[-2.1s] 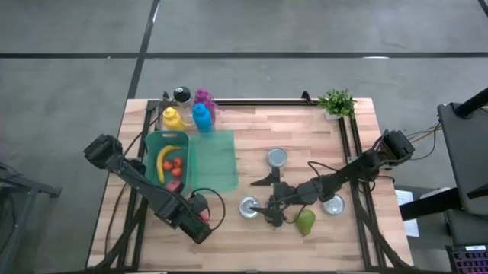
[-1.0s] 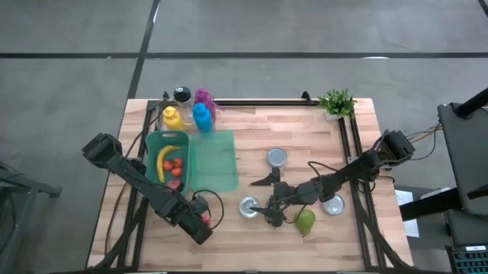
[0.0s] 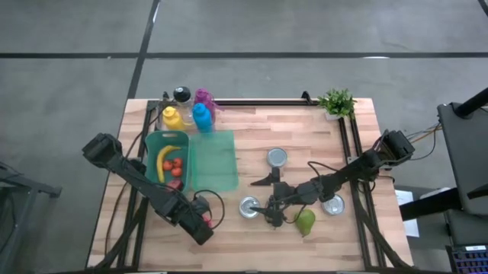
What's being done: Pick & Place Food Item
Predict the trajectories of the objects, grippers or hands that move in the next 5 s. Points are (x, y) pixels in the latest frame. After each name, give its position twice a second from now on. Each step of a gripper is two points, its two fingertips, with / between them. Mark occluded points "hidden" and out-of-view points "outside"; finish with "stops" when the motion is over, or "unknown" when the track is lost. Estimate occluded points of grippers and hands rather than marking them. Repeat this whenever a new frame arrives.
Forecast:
pink dragon fruit: (203, 219) (201, 218) (190, 203) (178, 185) (162, 170) (161, 169) hidden hidden hidden hidden hidden
robot's left gripper: (195, 221)/(204, 232) (191, 219)/(201, 231) (182, 203)/(193, 215) (168, 184)/(181, 194) (155, 173)/(169, 180) (154, 170)/(169, 175) (161, 175)/(175, 180) (162, 176)/(176, 181) stops

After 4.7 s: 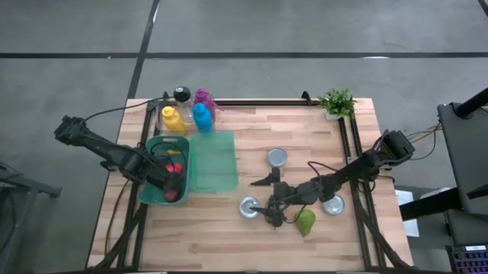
robot's left gripper: (160, 174)/(178, 181) (167, 172)/(184, 179) (186, 159)/(199, 172) (195, 159)/(205, 174) stops
robot's right gripper: (250, 207)/(250, 184) (250, 207)/(250, 184) (250, 208)/(250, 185) (250, 208)/(250, 184) (250, 207)/(250, 185) (250, 207)/(250, 184) (247, 196)/(251, 175) (264, 198)/(270, 179) (280, 209)/(286, 194) (271, 206)/(285, 191) (267, 211)/(285, 199)

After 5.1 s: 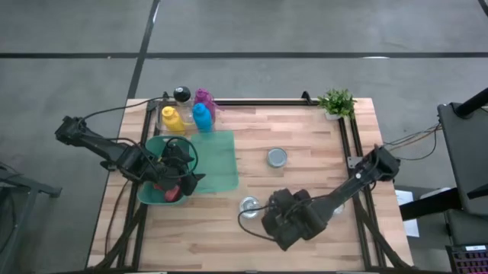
dark grape bunch: (274, 210) (274, 210) (274, 210) (274, 210) (274, 210) (274, 210) (274, 210) (274, 210) (268, 209) (253, 205) (239, 200)
robot's right gripper: (267, 212)/(284, 200) (269, 218)/(286, 207) (267, 216)/(285, 206) (265, 211)/(283, 203) (265, 209)/(282, 200) (267, 208)/(279, 201) (269, 207)/(277, 203) (269, 207)/(274, 204) (268, 206)/(272, 203) (252, 202)/(255, 197) (233, 202)/(236, 197)

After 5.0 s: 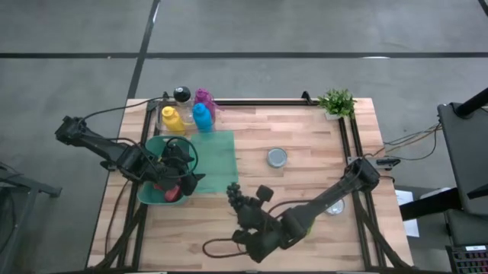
dark grape bunch: (239, 200) (225, 207) (211, 214) (201, 219) (196, 217) stops
robot's right gripper: (233, 202)/(236, 197) (217, 212)/(219, 207) (208, 221)/(209, 214) (202, 226)/(202, 219) (196, 223)/(196, 217) (196, 223)/(196, 217) (195, 220)/(195, 214) (196, 222)/(196, 216) (191, 224)/(192, 219) (189, 226)/(189, 218) (189, 231)/(189, 215)

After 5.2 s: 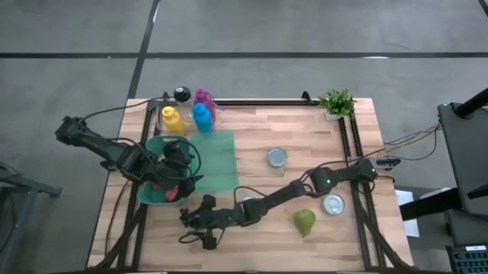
robot's right gripper: (188, 232)/(189, 215) (188, 233)/(188, 213) (204, 224)/(204, 204) (232, 207)/(232, 187) (241, 203)/(240, 184) (237, 203)/(237, 183) (232, 200)/(231, 179) (221, 204)/(222, 182) (219, 199)/(222, 178) stops

